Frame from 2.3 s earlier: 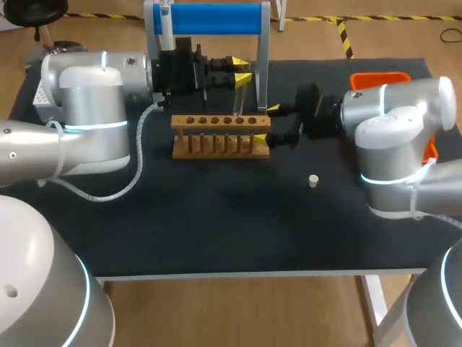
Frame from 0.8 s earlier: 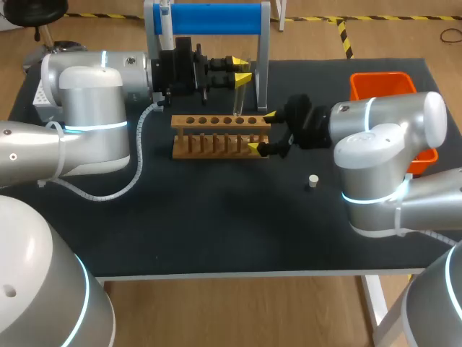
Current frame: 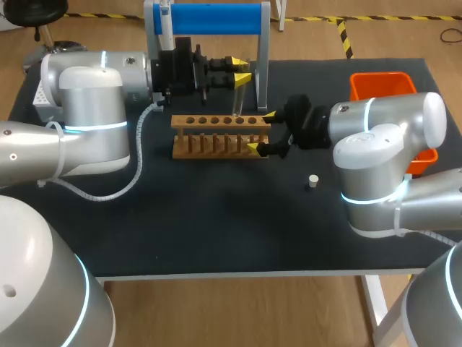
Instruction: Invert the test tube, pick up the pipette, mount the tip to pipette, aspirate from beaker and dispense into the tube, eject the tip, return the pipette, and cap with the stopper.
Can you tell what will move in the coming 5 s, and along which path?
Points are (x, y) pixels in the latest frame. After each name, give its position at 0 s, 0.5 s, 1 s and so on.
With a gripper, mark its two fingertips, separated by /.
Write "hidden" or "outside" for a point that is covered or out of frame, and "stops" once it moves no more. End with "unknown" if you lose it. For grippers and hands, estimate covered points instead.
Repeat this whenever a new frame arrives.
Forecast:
glass test tube: (240, 89) (238, 87) (233, 87) (232, 87) (231, 88) (230, 89) (230, 91) (229, 93) (229, 95) stops
robot's left gripper: (250, 67)/(251, 74) (247, 65)/(248, 71) (242, 65)/(243, 70) (240, 65)/(241, 70) (237, 67)/(239, 72) (237, 68)/(239, 74) (237, 68)/(239, 73) (236, 71)/(237, 77) (235, 74)/(237, 79) (234, 76)/(236, 82) (234, 78)/(236, 83)

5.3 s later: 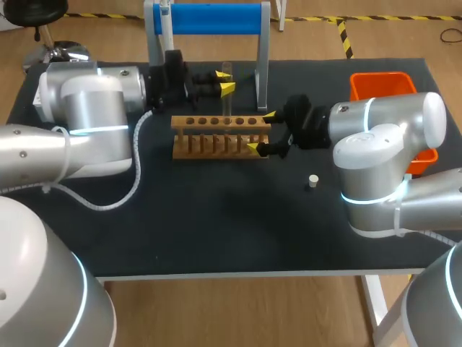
glass test tube: (227, 98) (226, 101) (226, 103) (227, 105) (228, 107) (228, 110) stops
robot's left gripper: (233, 79)/(235, 84) (231, 82)/(233, 87) (230, 86)/(232, 91) (234, 88)/(235, 94) (234, 89)/(236, 94) (234, 92)/(236, 97) (235, 94)/(237, 100) (233, 92)/(238, 105) (219, 83)/(230, 105) (199, 75)/(210, 96) (184, 69)/(194, 91)

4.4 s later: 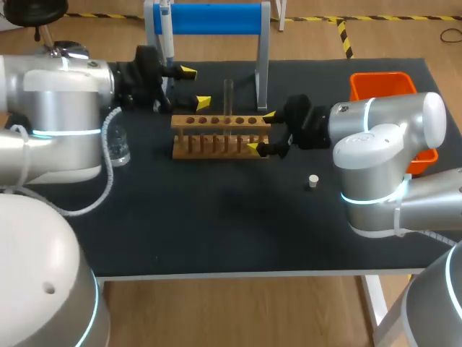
robot's left gripper: (197, 75)/(210, 98) (185, 70)/(195, 91) (183, 69)/(193, 90) (121, 70)/(139, 87) (51, 94)/(77, 105) (21, 99)/(51, 107) (20, 100)/(50, 109) (20, 100)/(49, 109) (16, 100)/(46, 107) (13, 94)/(43, 100) (11, 94)/(41, 98)

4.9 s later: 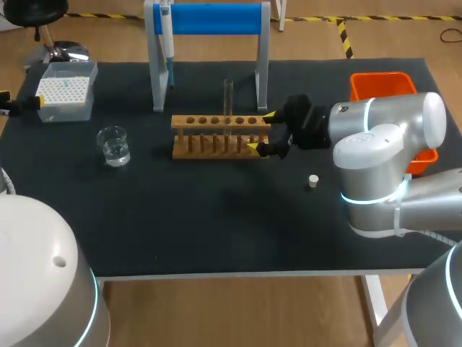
robot's left gripper: (11, 94)/(41, 98) (15, 91)/(45, 95) (22, 85)/(53, 89) (25, 82)/(56, 87) (30, 81)/(61, 85) (36, 82)/(66, 86) (45, 80)/(68, 84) (51, 82)/(69, 84) (57, 81)/(73, 83) (58, 79)/(72, 81) (59, 78)/(73, 80)

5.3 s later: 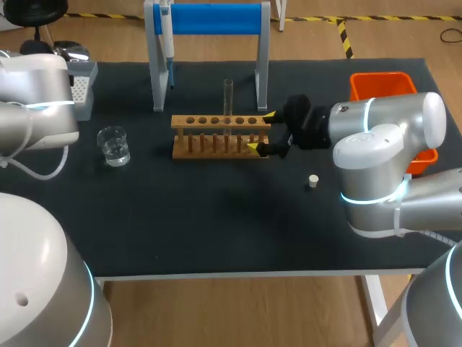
robot's left gripper: (60, 79)/(72, 80) (61, 80)/(72, 81) (61, 80)/(73, 81) (62, 80)/(72, 81) (65, 81)/(68, 81) (65, 79)/(67, 79) (62, 72)/(64, 72) (58, 64)/(60, 64) (66, 56)/(68, 56) (92, 56)/(94, 58) (105, 67)/(106, 69)

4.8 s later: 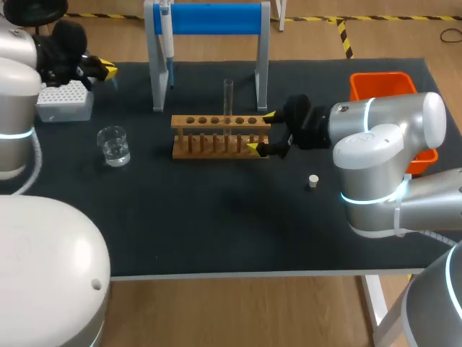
blue pipette tip: (113, 79) (97, 78) (116, 81) (148, 91) (185, 98) (204, 100) (220, 100) (229, 100) stops
robot's left gripper: (114, 68)/(115, 70) (98, 66)/(99, 68) (114, 67)/(115, 69) (148, 80)/(149, 82) (190, 86)/(190, 88) (214, 86)/(214, 88) (229, 86)/(229, 88) (235, 85)/(236, 87) stops
robot's right gripper: (247, 146)/(261, 122) (247, 146)/(261, 122) (247, 146)/(261, 122) (247, 146)/(261, 122) (247, 146)/(261, 122) (247, 146)/(261, 122) (247, 146)/(261, 122) (247, 146)/(261, 122) (250, 148)/(262, 122) (263, 148)/(265, 117) (289, 138)/(282, 109)

